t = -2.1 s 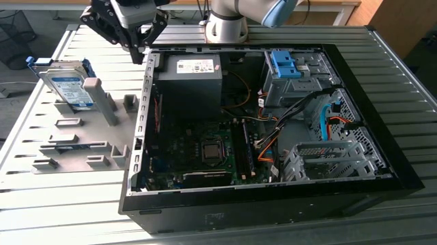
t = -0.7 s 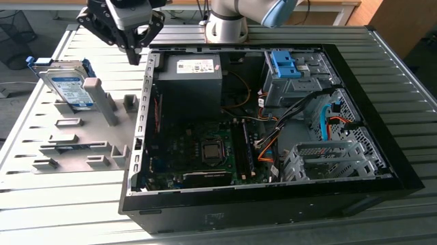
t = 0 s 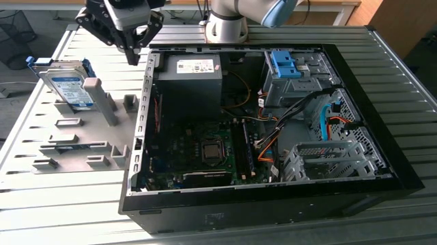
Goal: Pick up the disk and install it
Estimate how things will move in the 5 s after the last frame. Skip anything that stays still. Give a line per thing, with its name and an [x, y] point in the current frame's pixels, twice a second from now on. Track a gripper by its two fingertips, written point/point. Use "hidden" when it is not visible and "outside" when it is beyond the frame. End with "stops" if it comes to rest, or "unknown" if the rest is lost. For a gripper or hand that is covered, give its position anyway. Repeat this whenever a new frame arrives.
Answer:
gripper: [140, 64]/[140, 64] [139, 64]/[139, 64] [136, 63]/[136, 63] [132, 62]/[131, 62] [124, 61]/[124, 61] [118, 59]/[117, 59] [110, 57]/[109, 57] [104, 57]/[104, 57] stops

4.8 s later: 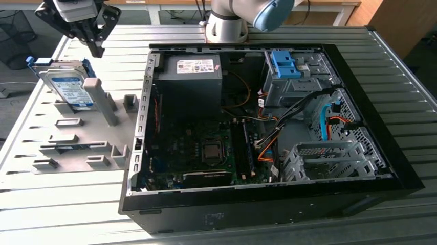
gripper: [104, 57]/[104, 57] [101, 57]/[101, 57] [98, 57]/[97, 57] [94, 57]/[93, 57] [90, 57]/[90, 57] [87, 57]/[87, 57] [87, 57]/[86, 57] [87, 57]/[86, 57] [87, 57]/[86, 57] [85, 57]/[85, 57] [83, 57]/[82, 57]

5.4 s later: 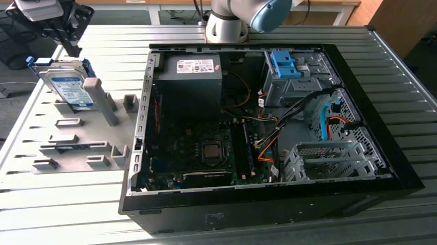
gripper: [80, 56]/[80, 56] [75, 55]/[75, 55] [68, 54]/[67, 54] [57, 55]/[57, 55] [46, 55]/[46, 55] [43, 55]/[43, 55] stops

